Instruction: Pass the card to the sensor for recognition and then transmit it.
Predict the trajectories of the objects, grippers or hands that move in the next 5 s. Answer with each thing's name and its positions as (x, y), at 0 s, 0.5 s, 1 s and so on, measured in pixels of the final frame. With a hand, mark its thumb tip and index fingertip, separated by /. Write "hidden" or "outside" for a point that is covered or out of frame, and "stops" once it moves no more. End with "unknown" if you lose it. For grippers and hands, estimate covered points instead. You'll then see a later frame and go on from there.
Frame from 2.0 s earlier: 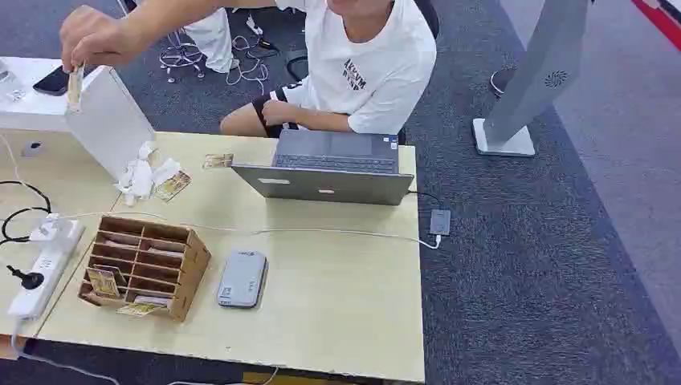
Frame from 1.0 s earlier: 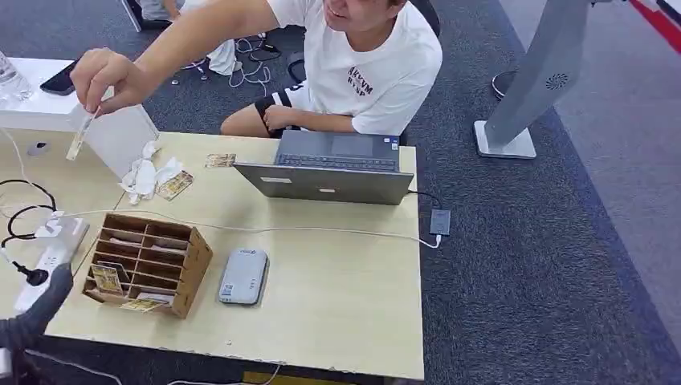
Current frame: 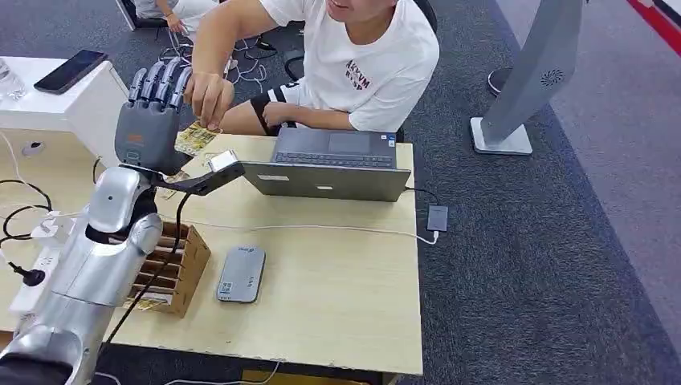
yellow printed card: (195, 138) (204, 134) (213, 132) (208, 135) (213, 238) (214, 267) (207, 269) (212, 266) (217, 275) (222, 280) (231, 277)
robot hand: (193, 152)/(188, 69) (203, 144)/(201, 101) (211, 135)/(211, 122) (213, 138)/(213, 128) (214, 247)/(217, 231) (214, 274)/(219, 258) (209, 273)/(213, 261) (212, 268)/(216, 257) (217, 278)/(220, 266) (221, 282)/(225, 271) (230, 279)/(232, 268)
human hand on the left: (202, 119)/(213, 129) (210, 116)/(219, 126) (242, 102)/(253, 107) (250, 58)/(247, 52) (271, 52)/(270, 46) (275, 58)/(272, 52) (275, 62)/(271, 54) stops
human hand on the right: (265, 107)/(269, 124) (265, 107)/(269, 124) (265, 107)/(269, 124) (268, 107)/(272, 124) (289, 106)/(286, 119) (294, 101)/(291, 116) (296, 102)/(295, 116) (281, 101)/(282, 118) (266, 108)/(267, 126) (272, 105)/(273, 123) (277, 105)/(277, 121)

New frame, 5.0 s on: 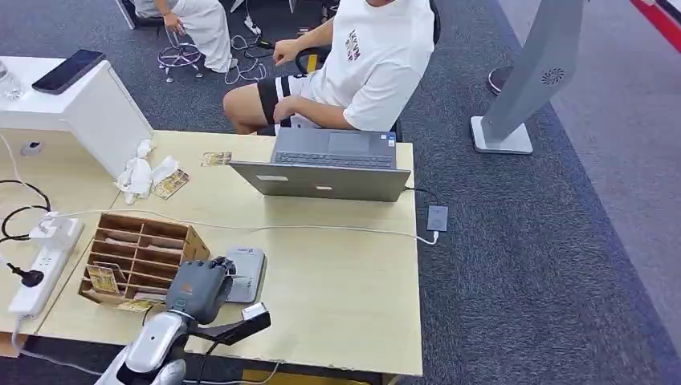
yellow printed card: (231, 277) (232, 269) (233, 261) (219, 222) (197, 160) (174, 98) (186, 114) (206, 148) (202, 152) (197, 156) (195, 158)
robot hand: (230, 279)/(232, 268) (230, 271)/(233, 261) (231, 264)/(234, 254) (217, 224)/(220, 214) (195, 163)/(195, 152) (173, 103)/(171, 90) (194, 116)/(174, 74) (226, 148)/(184, 69) (196, 235)/(177, 160) (167, 323)/(170, 251) (149, 376)/(166, 305)
human hand on the left: (278, 66)/(273, 58) (249, 67)/(243, 62) (221, 69)/(212, 66) (202, 71)/(193, 68) (190, 75)/(181, 70) (177, 79)/(168, 72) (190, 106)/(182, 100) (210, 139)/(202, 135) outside outside outside

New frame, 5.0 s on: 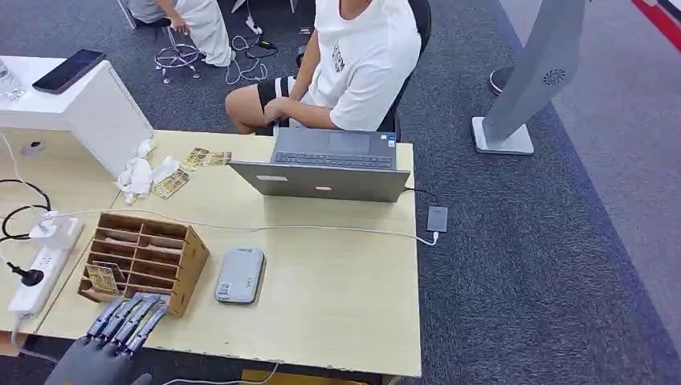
yellow printed card: (137, 304) (137, 304) (137, 304) (137, 304) (138, 305) (139, 307) (140, 310) (142, 295) (158, 295) (165, 153) (165, 112)
robot hand: (149, 376)/(166, 305) (140, 348)/(161, 286) (132, 324)/(147, 263) (134, 323)/(149, 261) (134, 323)/(148, 267) (132, 319)/(142, 285) (131, 315)/(136, 301) (135, 301)/(138, 288) (142, 316)/(148, 295) (160, 163)/(155, 149) (167, 135)/(148, 109)
human hand on the left: outside outside outside outside outside outside outside (246, 84)/(239, 81) (217, 102)/(212, 118) (182, 139)/(176, 151) (158, 127)/(152, 139)
human hand on the right: (266, 105)/(267, 121) (268, 106)/(269, 124) (271, 104)/(272, 120) (271, 104)/(272, 120) (271, 105)/(272, 122) (271, 105)/(272, 122) (270, 104)/(271, 121) (257, 112)/(262, 127) (261, 118)/(262, 134) stops

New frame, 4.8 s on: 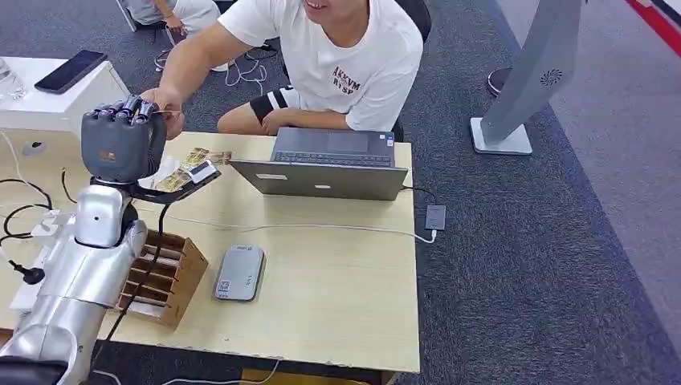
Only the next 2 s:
yellow printed card: (165, 112) hidden hidden (118, 311) (130, 317)
robot hand: (162, 117)/(155, 106) (175, 161)/(137, 114) (183, 187)/(126, 118) outside outside
human hand on the left: (168, 113)/(166, 126) (142, 149)/(130, 160) (118, 223)/(103, 231) (115, 309)/(103, 313) (127, 318)/(117, 323)

